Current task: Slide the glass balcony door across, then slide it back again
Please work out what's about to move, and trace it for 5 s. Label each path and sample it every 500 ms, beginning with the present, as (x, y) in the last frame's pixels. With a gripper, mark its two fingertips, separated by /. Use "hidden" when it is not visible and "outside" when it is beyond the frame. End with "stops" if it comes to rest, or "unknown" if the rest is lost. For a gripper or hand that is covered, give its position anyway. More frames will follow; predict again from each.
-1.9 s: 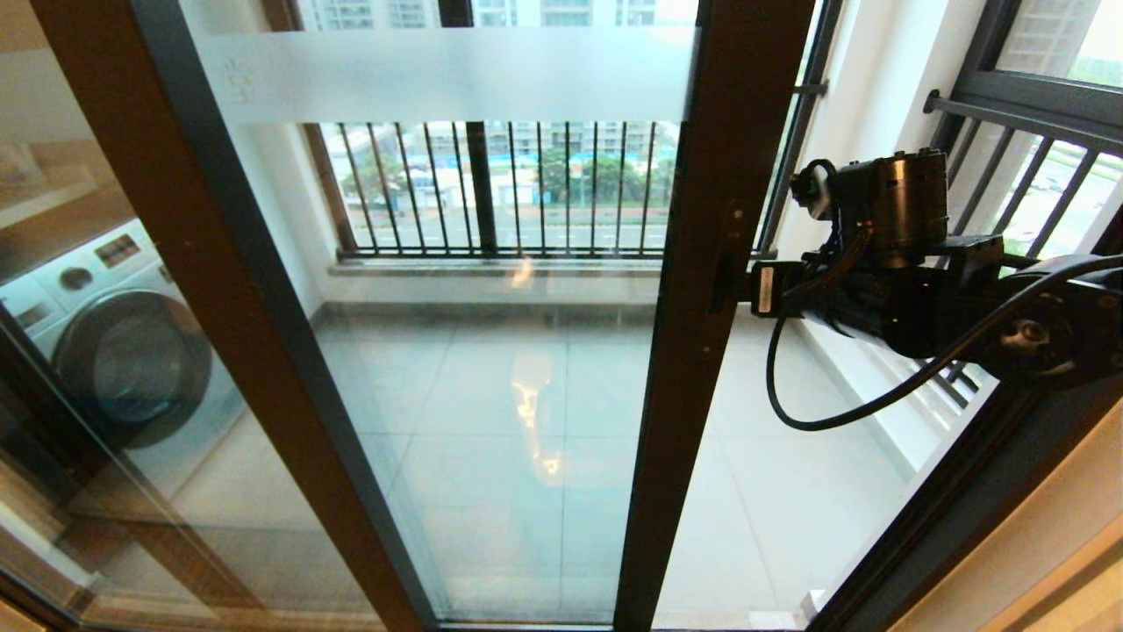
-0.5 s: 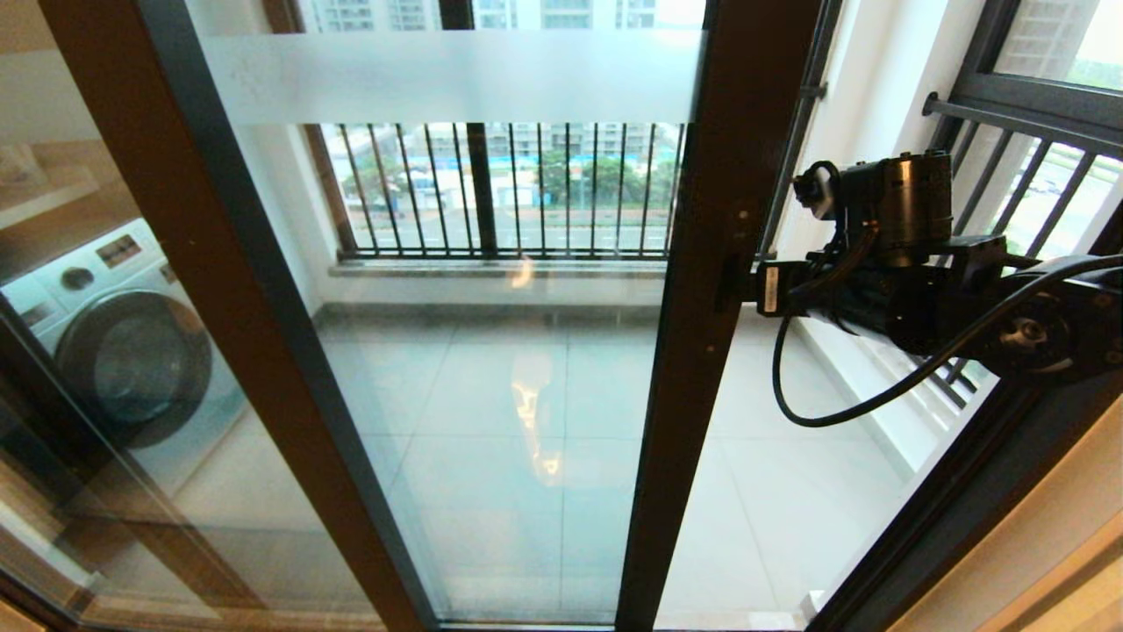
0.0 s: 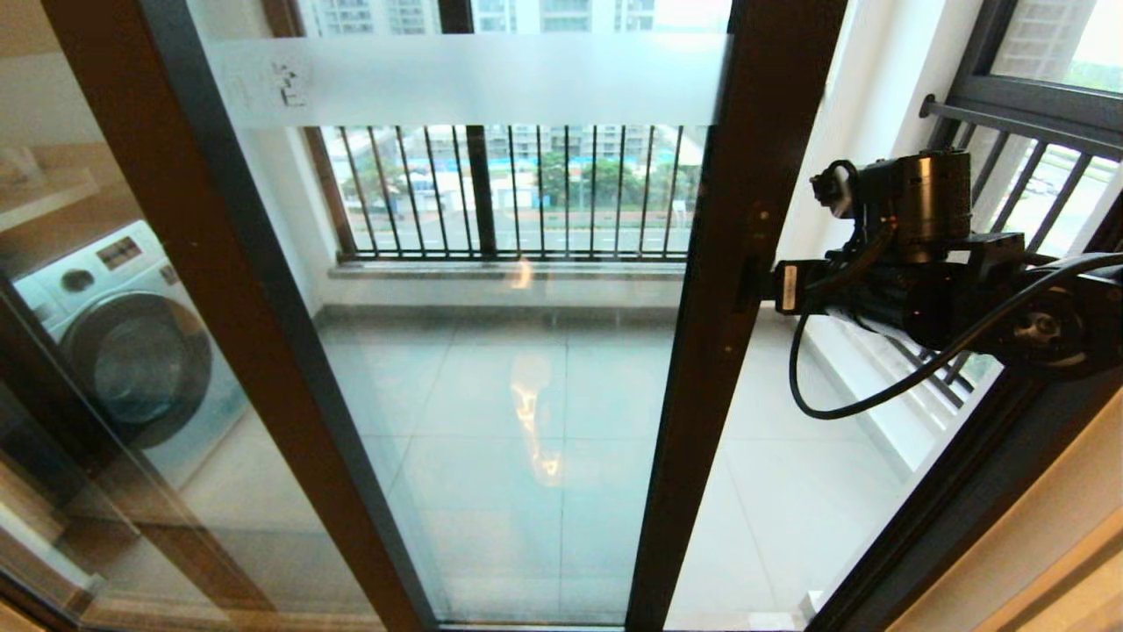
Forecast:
black robot gripper: (753, 279)/(753, 291) (777, 277)/(777, 290) (787, 291)/(787, 302) (800, 300)/(800, 310) (877, 242)/(877, 253) (954, 185)/(954, 195) (1025, 147)/(1025, 158) (1071, 162)/(1071, 173) (1083, 183)/(1083, 194) (996, 199)/(995, 209) (840, 209)/(837, 218)

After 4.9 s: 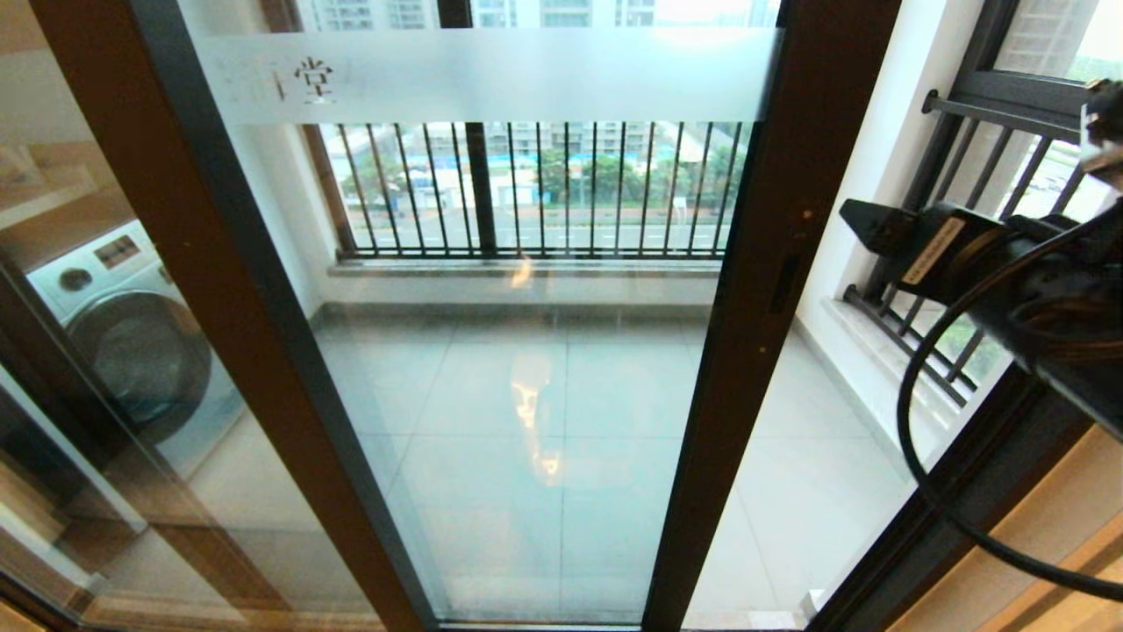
black robot gripper: (844, 205)/(840, 214) (817, 234)/(813, 244) (794, 259)/(791, 271) (776, 272)/(772, 284) (779, 274)/(775, 286) (794, 285)/(792, 298) (773, 312)/(772, 324) (793, 306)/(793, 318) (795, 294)/(795, 306) (788, 286)/(788, 298) (785, 286)/(785, 298)

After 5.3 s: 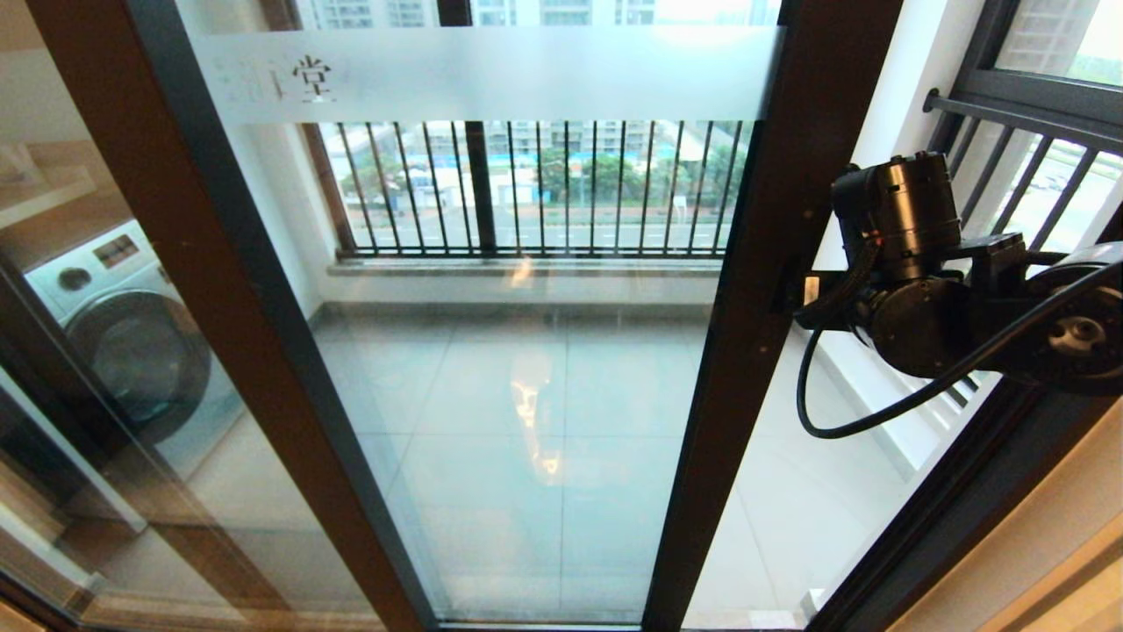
dark-framed sliding glass door: (428, 291) (428, 291) (428, 291) (428, 291) (429, 291) (432, 291) (444, 291) (463, 291) (477, 291) stops
black robot gripper: (784, 288)/(784, 300) (784, 289)/(784, 302) (777, 291)/(777, 303) (777, 289)/(777, 301) (778, 288)/(778, 300) (780, 288)/(780, 300) (794, 288)/(794, 300) (819, 288)/(819, 300) (836, 288)/(836, 300) (853, 285)/(853, 297) (870, 287)/(868, 300)

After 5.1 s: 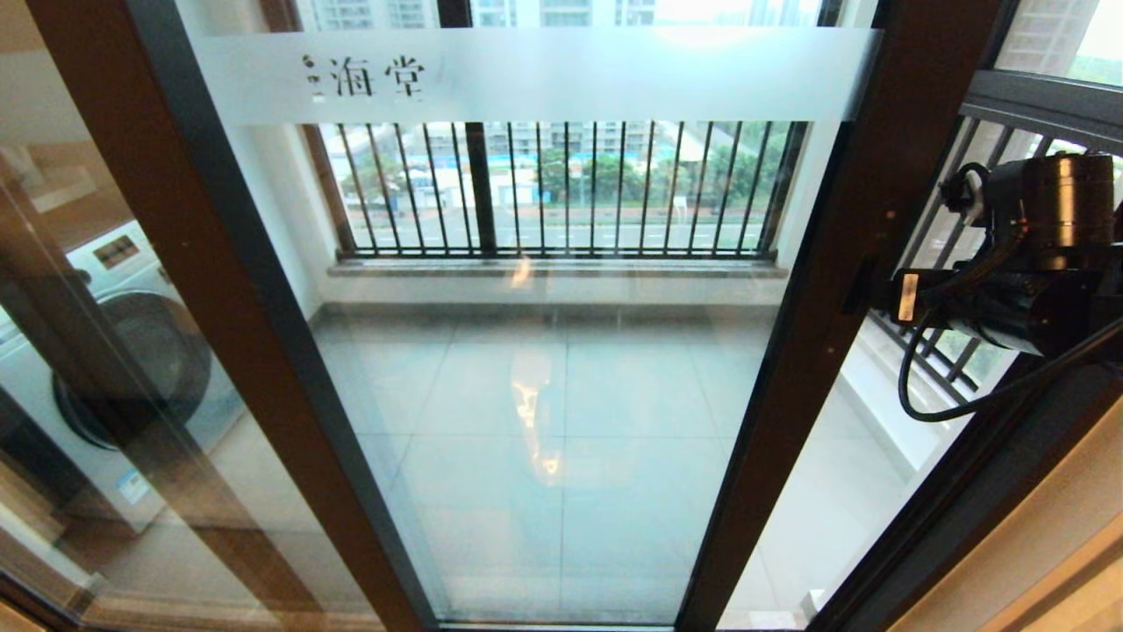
dark-framed sliding glass door: (477, 288) (477, 288) (477, 288) (480, 288) (489, 288) (512, 288) (532, 289) (542, 289) (548, 288) (554, 287) (558, 286)
black robot gripper: (872, 288)/(870, 300) (857, 295)/(856, 308) (851, 295)/(850, 307) (857, 294)/(855, 306) (867, 293)/(865, 305) (894, 293)/(892, 305) (919, 292)/(917, 304) (934, 292)/(932, 304) (947, 294)/(944, 306) (959, 296)/(956, 307) (969, 295)/(965, 306)

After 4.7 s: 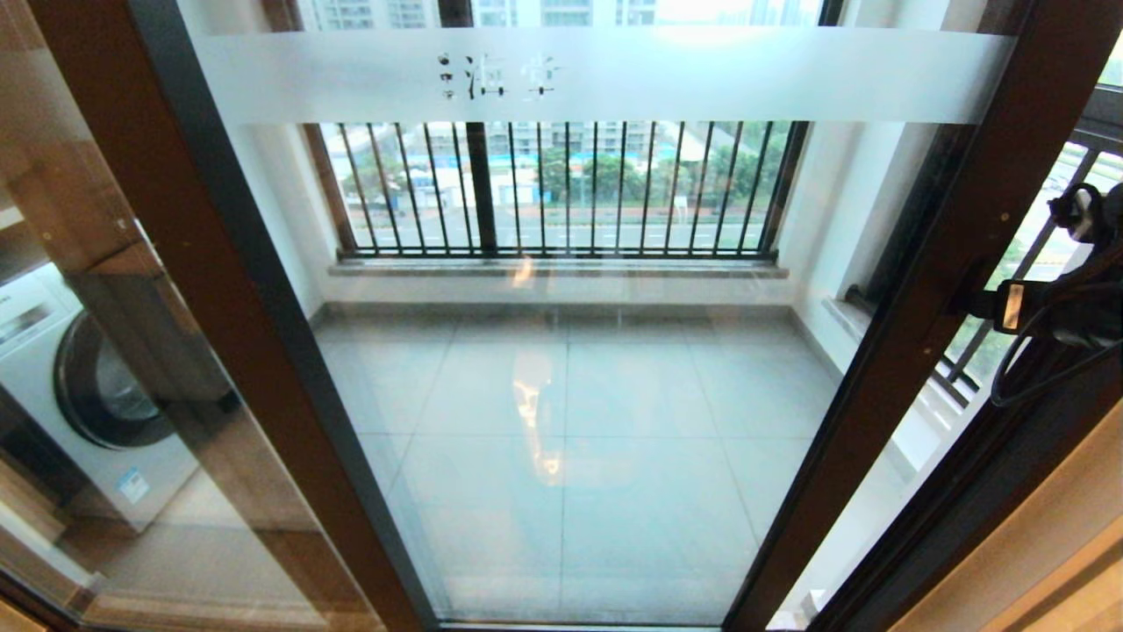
black robot gripper: (963, 297)/(960, 307) (972, 295)/(968, 305) (980, 293)/(977, 304) (989, 291)/(986, 302) (1010, 292)/(1008, 302) (1031, 293)/(1029, 302) (1032, 292)/(1030, 301) (1003, 290)/(1000, 300) (974, 287)/(971, 299) (956, 286)/(952, 298) (951, 284)/(948, 297)

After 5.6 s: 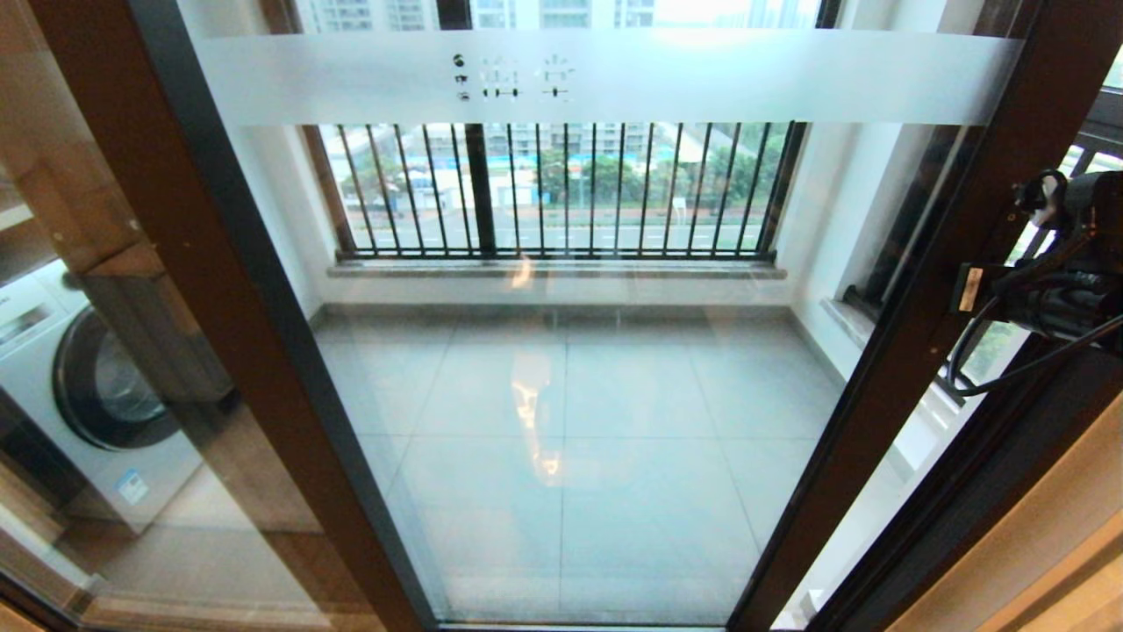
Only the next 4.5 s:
dark-framed sliding glass door: (565, 286) (567, 289) (576, 290) (605, 289) (630, 287) (637, 286) (638, 287) (652, 287) (673, 285) (683, 284)
black robot gripper: (946, 283)/(942, 295) (942, 283)/(939, 295) (951, 281)/(948, 293) (984, 279)/(980, 290) (1013, 277)/(1009, 288) (1023, 277)/(1019, 288) (1024, 277)/(1020, 288) (1035, 276)/(1032, 287) (1055, 276)/(1052, 287) (1065, 277)/(1062, 288)

